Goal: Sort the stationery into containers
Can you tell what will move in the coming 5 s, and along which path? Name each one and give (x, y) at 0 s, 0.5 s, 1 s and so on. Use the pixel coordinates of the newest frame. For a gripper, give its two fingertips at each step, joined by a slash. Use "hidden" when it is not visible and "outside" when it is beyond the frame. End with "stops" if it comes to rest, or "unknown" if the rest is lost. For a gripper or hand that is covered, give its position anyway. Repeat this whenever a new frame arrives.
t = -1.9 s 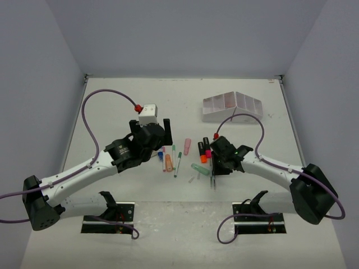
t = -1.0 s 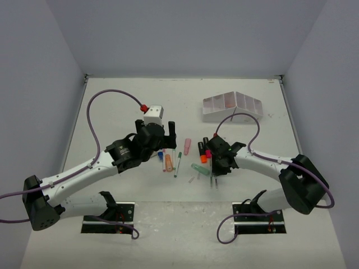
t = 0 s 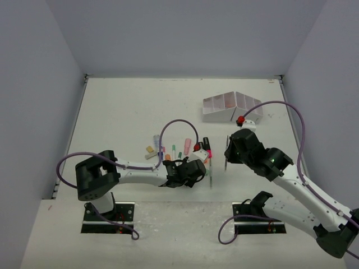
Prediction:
thin purple pen: (227, 153) (227, 154) (210, 164) (197, 163) stops
robot's left gripper: (187, 174)/(193, 178) (192, 177)/(194, 178) (188, 159)/(188, 159) (192, 133)/(192, 133) (194, 133)/(194, 133) (196, 134)/(196, 135) stops
robot's right gripper: (226, 153)/(228, 153) (227, 153)/(229, 153) (209, 162)/(210, 162) (194, 163)/(194, 163) (195, 162)/(195, 162) (195, 162)/(196, 161) stops

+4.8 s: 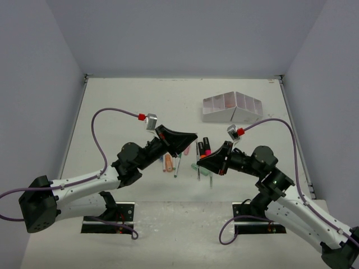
thin purple pen: (198, 161) (197, 159) (195, 153) (194, 148) (194, 150) (194, 150) (195, 148) (196, 147) (197, 147) (199, 146) (195, 143)
clear pen cap: (196, 137) (196, 138) (194, 135) (194, 133) (194, 134) (194, 134) (195, 132) (196, 132) (197, 131) (198, 131) (192, 128)
robot's left gripper: (196, 135)/(196, 135) (197, 136)/(197, 136) (194, 134)/(194, 134) (196, 137)/(196, 137) (197, 139)/(197, 139) (196, 126)/(199, 129) (201, 133)/(201, 133) (196, 130)/(198, 133) (198, 120)/(201, 122) (204, 125)/(204, 125) (197, 121)/(197, 121)
robot's right gripper: (197, 162)/(198, 161) (198, 158)/(198, 157) (196, 152)/(196, 152) (193, 150)/(193, 149) (188, 154)/(188, 153) (188, 155)/(189, 155) (190, 152)/(190, 151) (191, 148)/(191, 148) (191, 152)/(192, 152) (194, 152)/(194, 152) (192, 146)/(192, 146)

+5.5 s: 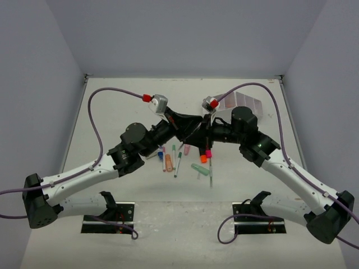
thin purple pen: (190, 135) (217, 104) (232, 87) hidden hidden hidden hidden hidden hidden hidden hidden
thin green pen: (211, 173) (211, 173) (211, 173) (211, 173) (211, 173) (211, 173) (211, 173) (216, 168) (220, 165) stops
robot's left gripper: (203, 119)/(203, 119) (160, 114)/(181, 114) (164, 131)/(185, 133) (158, 132)/(179, 133) (143, 130)/(166, 130) (145, 133)/(167, 134) (151, 137)/(173, 139) (169, 156)/(189, 161) (188, 171)/(198, 175) (193, 174)/(199, 176) (197, 173)/(197, 173)
robot's right gripper: (184, 139)/(184, 139) (213, 108)/(213, 108) (232, 87)/(233, 87) (225, 96)/(236, 98) (207, 126)/(214, 126) (210, 171)/(214, 170) (210, 173)/(214, 173) (216, 170)/(216, 170) (228, 158)/(229, 158) (228, 160)/(229, 160) (226, 161)/(227, 161)

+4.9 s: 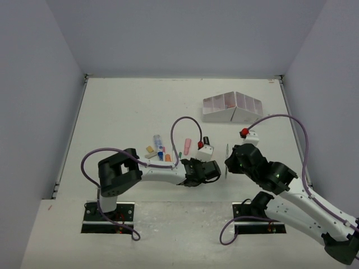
thin green pen: (227, 161) (206, 165) (190, 167) (191, 166) (191, 164) (192, 162) (188, 153) (188, 152) (190, 153) (191, 154) (192, 150)
robot's left gripper: (199, 174)/(199, 174) (193, 147)/(193, 147) (185, 139)/(185, 139) (187, 138)/(187, 138) (187, 138)/(187, 138) (190, 141)/(190, 141) (188, 137)/(189, 137) (189, 141)/(189, 141) (188, 140)/(192, 145) (189, 132)/(193, 136) (195, 133)/(195, 133)
robot's right gripper: (227, 161)/(227, 161) (206, 166)/(206, 166) (190, 167)/(190, 167) (191, 165)/(191, 165) (191, 164)/(191, 163) (193, 161)/(193, 161) (188, 154)/(188, 154) (187, 152)/(188, 151) (181, 156)/(181, 155) (183, 159)/(183, 158) (184, 154)/(185, 153)

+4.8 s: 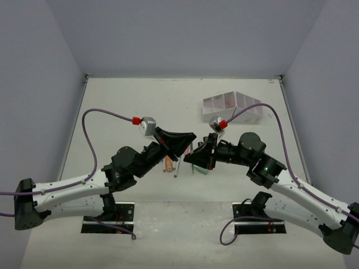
thin green pen: (192, 155) (192, 143) (187, 139) hidden hidden hidden hidden hidden hidden hidden hidden
clear pen cap: (191, 139) (187, 128) (188, 126) hidden hidden hidden hidden hidden hidden hidden hidden
black highlighter with pink cap: (207, 147) (207, 147) (207, 147) (207, 147) (207, 147) (207, 147) (207, 147) (207, 147) (209, 144) (210, 138) (209, 136)
robot's left gripper: (195, 135)/(195, 135) (192, 125)/(192, 125) (194, 121)/(195, 121) (162, 118)/(185, 118) (159, 133)/(182, 136) (154, 137)/(176, 139) (144, 137)/(166, 136) (148, 141)/(170, 141) (153, 143)/(174, 144) (162, 141)/(182, 144) (192, 124)/(208, 130)
robot's right gripper: (184, 158)/(184, 157) (185, 144)/(186, 143) (180, 141)/(180, 140) (205, 112)/(206, 112) (236, 88)/(237, 89) (230, 89)/(240, 91) (200, 117)/(209, 116) (205, 151)/(213, 150) (206, 152)/(213, 151) (210, 148)/(215, 147) (207, 141)/(211, 139)

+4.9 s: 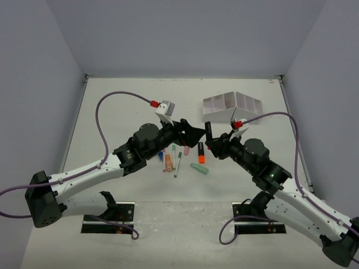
black highlighter with pink cap: (209, 136) (209, 136) (208, 113) (214, 102) (218, 98) (216, 106) stops
black highlighter with orange cap: (201, 152) (201, 152) (201, 152) (201, 152) (201, 152) (201, 152) (201, 152) (203, 147) (206, 140) (209, 140) (213, 113)
robot's left gripper: (189, 125)/(205, 130) (215, 125)/(216, 126) (214, 105)/(215, 105) (219, 87)/(221, 87) (219, 88)/(226, 90) (193, 78)/(213, 79) (152, 108)/(172, 106) (154, 118)/(173, 118) (189, 124)/(201, 130) (211, 126)/(213, 127) (216, 119)/(217, 119)
robot's right gripper: (207, 141)/(211, 139) (206, 143)/(210, 140) (216, 137)/(236, 136) (236, 135)/(255, 141) (230, 139)/(249, 142) (207, 146)/(226, 145) (196, 153)/(205, 151) (200, 153)/(205, 152) (206, 138)/(210, 137) (207, 143)/(211, 140) (207, 142)/(224, 136)

